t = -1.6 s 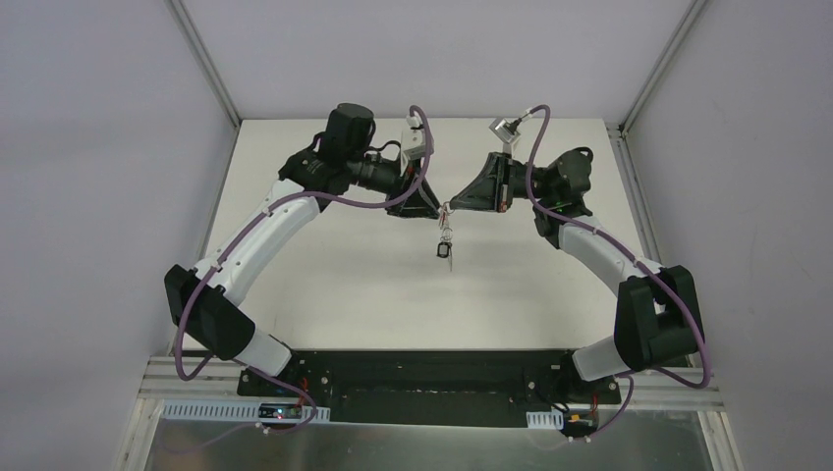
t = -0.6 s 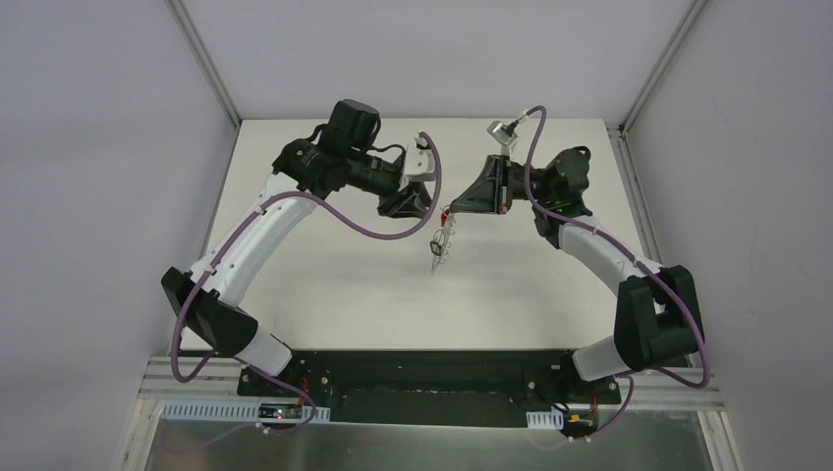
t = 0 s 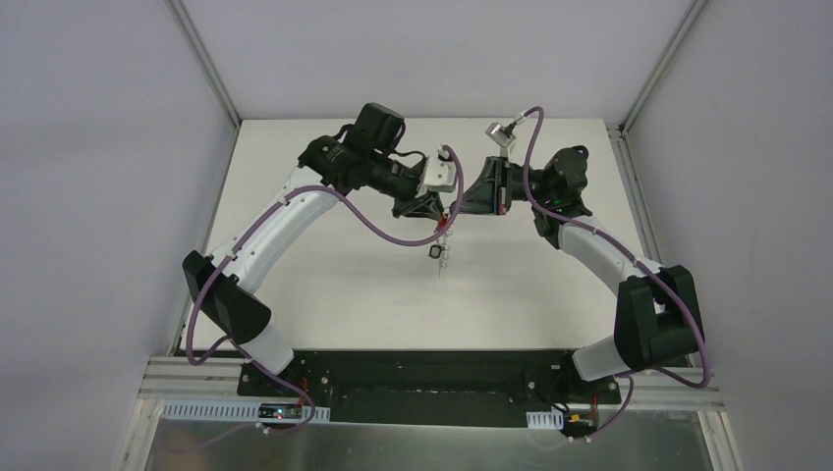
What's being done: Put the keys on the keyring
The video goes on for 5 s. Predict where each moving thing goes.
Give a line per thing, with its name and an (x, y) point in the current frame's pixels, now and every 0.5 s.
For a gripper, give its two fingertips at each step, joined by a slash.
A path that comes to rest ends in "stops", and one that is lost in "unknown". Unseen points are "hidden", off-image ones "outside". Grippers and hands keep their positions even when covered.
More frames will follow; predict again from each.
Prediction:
metal keyring plate with small rings: (445, 243) (447, 242) (449, 241) (449, 244) (449, 247) (448, 245) (440, 246) (439, 261) (440, 266) (439, 259) (446, 249)
key with red tag: (442, 224) (443, 224) (444, 225) (442, 229) (440, 233) (444, 232) (436, 229) (435, 242) (438, 246) (437, 243) (441, 234)
key with black tag: (435, 251) (439, 250) (442, 250) (442, 253) (441, 256) (436, 251) (436, 254) (432, 267) (437, 272) (436, 269) (439, 258)
robot's left gripper: (445, 213)/(444, 216) (443, 224)/(443, 225) (443, 215)/(443, 226) (445, 214)/(447, 224) (451, 220)/(451, 222) (448, 219)/(448, 219) (442, 214)/(442, 214) (440, 234)/(440, 234) (441, 233)/(441, 233) (441, 233)/(441, 233) (440, 216)/(442, 219)
robot's right gripper: (450, 209)/(450, 209) (449, 208)/(449, 208) (449, 210)/(449, 210) (450, 215)/(450, 215) (450, 215)/(450, 215) (450, 215)/(450, 215) (453, 217)/(452, 215) (448, 225)/(446, 220) (441, 230)/(440, 228) (440, 230)/(440, 230) (445, 215)/(445, 215)

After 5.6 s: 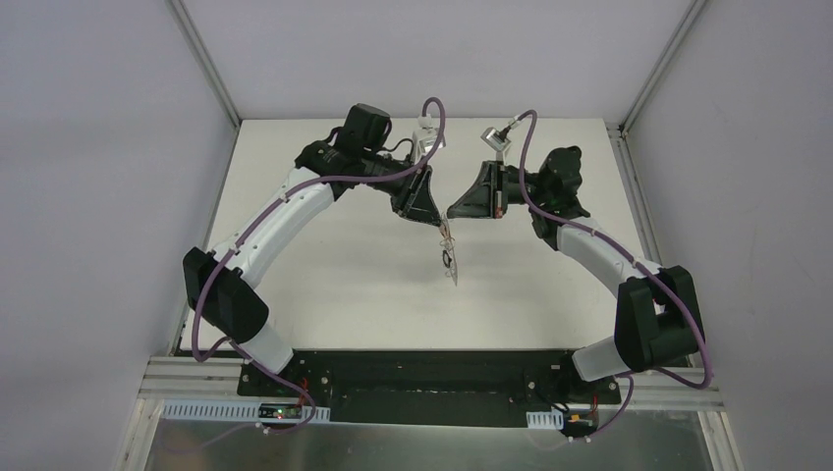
robot's left gripper: (442, 216)/(443, 220) (445, 219)/(446, 222) (446, 222)/(446, 222) (444, 221)/(446, 224) (445, 213)/(447, 218) (450, 206)/(453, 209) (452, 213)/(453, 214) (451, 213)/(451, 213) (440, 226)/(440, 226) (444, 233)/(444, 233) (444, 233)/(444, 233)
robot's right gripper: (447, 212)/(447, 212) (448, 208)/(448, 208) (449, 207)/(449, 207) (450, 205)/(450, 205) (451, 207)/(451, 207) (451, 207)/(451, 207) (451, 207)/(451, 207) (452, 208)/(452, 208) (454, 215)/(453, 214) (445, 226)/(443, 223) (442, 228)/(442, 228)

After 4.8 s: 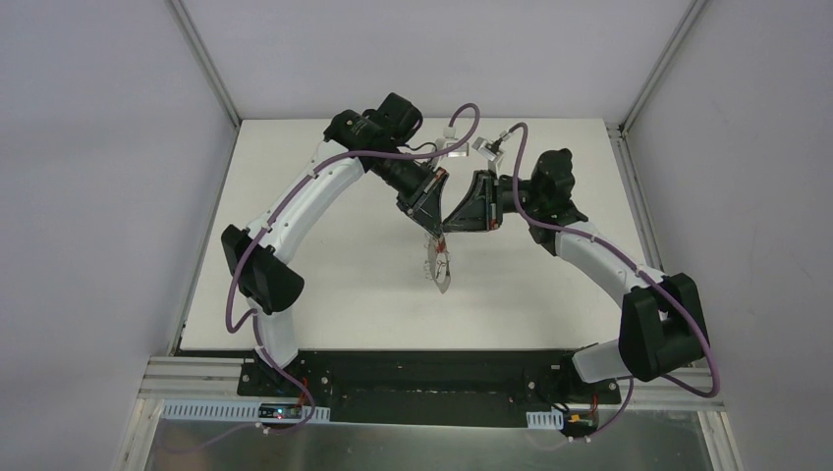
metal keyring plate with small rings: (439, 263) (444, 257) (446, 247) (443, 247) (446, 246) (448, 245) (448, 242) (448, 242) stops
key with red tag: (441, 247) (439, 243) (442, 233) (439, 233) (442, 231) stops
key with black tag: (441, 271) (441, 267) (442, 256) (435, 255) (438, 255) (440, 254) (440, 252) (441, 252) (442, 253) stops
robot's left gripper: (444, 233)/(444, 233) (444, 230)/(445, 231) (441, 217)/(443, 222) (439, 220)/(440, 225) (443, 226)/(443, 226) (446, 227)/(446, 228) (441, 219)/(444, 229) (450, 203)/(453, 210) (451, 213)/(453, 217) stops
robot's right gripper: (443, 228)/(442, 227) (443, 225)/(443, 225) (446, 215)/(446, 215) stops

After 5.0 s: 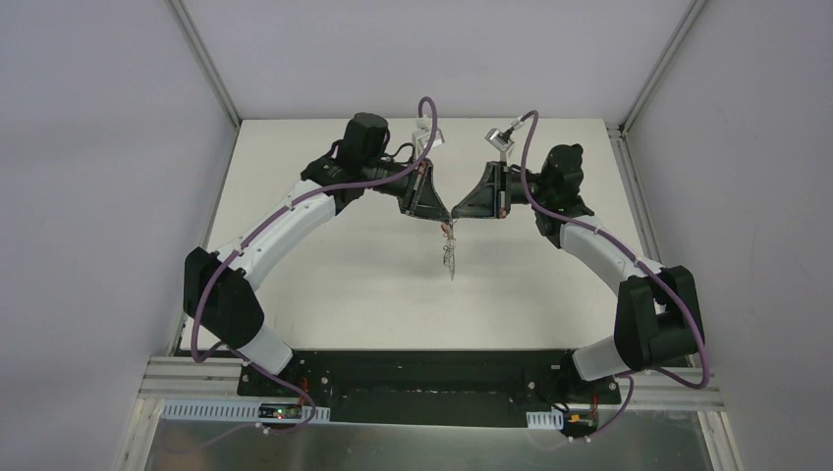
key with red tag: (446, 232) (443, 230) (439, 239) (437, 245) (438, 246) (440, 239) (441, 232) (438, 237) (439, 239) (444, 228) (444, 228)
robot's left gripper: (452, 217)/(452, 217) (450, 216)/(450, 216) (444, 234)/(444, 234) (446, 234)/(446, 234) (446, 234)/(446, 234) (437, 224)/(440, 236) (441, 223)/(444, 234) (446, 228)/(446, 232) (446, 230)/(448, 238) (445, 213)/(447, 223) (449, 216)/(450, 220)
robot's right gripper: (452, 212)/(452, 212) (454, 216)/(453, 215) (452, 226)/(450, 222) (445, 232)/(445, 231) (445, 232)/(445, 232) (444, 225)/(444, 225) (447, 218)/(447, 218) stops

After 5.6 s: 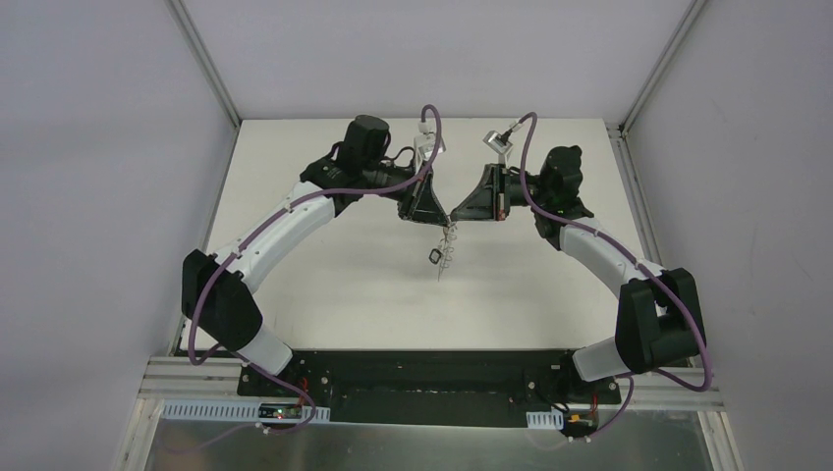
metal keyring plate with small rings: (448, 248) (447, 265) (447, 270) (448, 271) (447, 271) (445, 264) (443, 256) (450, 245) stops
key with red tag: (445, 229) (444, 248) (445, 258) (446, 255) (446, 254) (444, 247) (443, 236) (444, 239) (448, 237) (450, 232) (449, 228)
key with black tag: (435, 255) (438, 275) (439, 282) (444, 279) (442, 277) (438, 270) (435, 261) (441, 255) (444, 255) (444, 256) (439, 251)
robot's left gripper: (450, 221)/(450, 221) (450, 227)/(450, 227) (447, 244)/(447, 244) (450, 242)/(450, 242) (449, 240)/(449, 240) (440, 228)/(442, 233) (443, 220)/(445, 230) (448, 229)/(448, 231) (451, 230)/(452, 234) (447, 220)/(450, 229) (452, 215)/(456, 223)
robot's right gripper: (451, 215)/(451, 215) (454, 221)/(453, 219) (451, 235)/(449, 231) (447, 236)/(446, 235) (447, 235)/(447, 235) (448, 221)/(448, 221) (448, 216)/(448, 216) (449, 214)/(449, 214) stops

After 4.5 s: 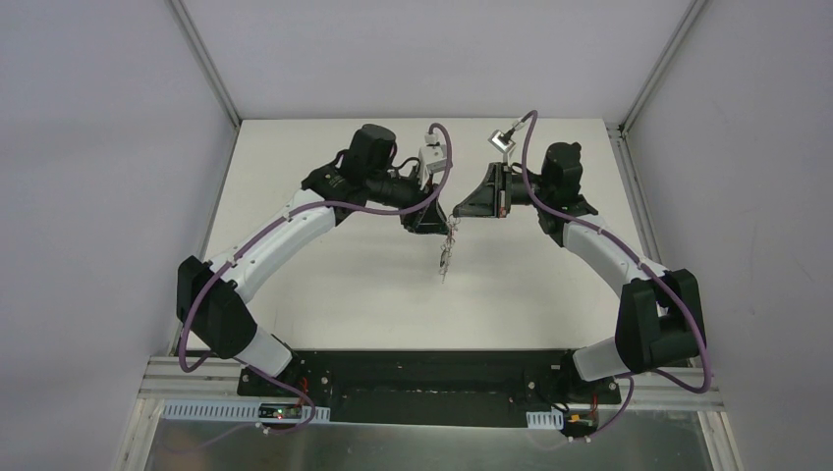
metal keyring plate with small rings: (449, 248) (448, 245) (452, 244) (454, 245) (454, 250) (456, 246) (453, 246) (442, 271) (439, 261) (443, 270) (436, 258)
key with red tag: (450, 232) (449, 228) (451, 227) (452, 228) (454, 233) (454, 234) (447, 235) (446, 261) stops
key with black tag: (444, 256) (438, 251) (439, 249) (441, 251) (445, 255) (448, 255) (442, 256) (454, 280) (454, 271) (437, 275) (454, 279)
robot's left gripper: (447, 220)/(450, 228) (453, 215)/(456, 223) (456, 215)/(457, 217) (457, 216)/(457, 219) (457, 221)/(457, 222) (457, 222)/(457, 222) (454, 218)/(454, 218) (445, 245)/(445, 245) stops
robot's right gripper: (453, 212)/(453, 212) (454, 212)/(454, 212) (454, 213)/(454, 213) (455, 213)/(455, 213) (457, 213)/(457, 213) (457, 213)/(457, 213) (460, 215)/(460, 214) (457, 229)/(456, 225) (451, 241)/(449, 235) (447, 253)/(445, 248) (445, 252)/(445, 252)

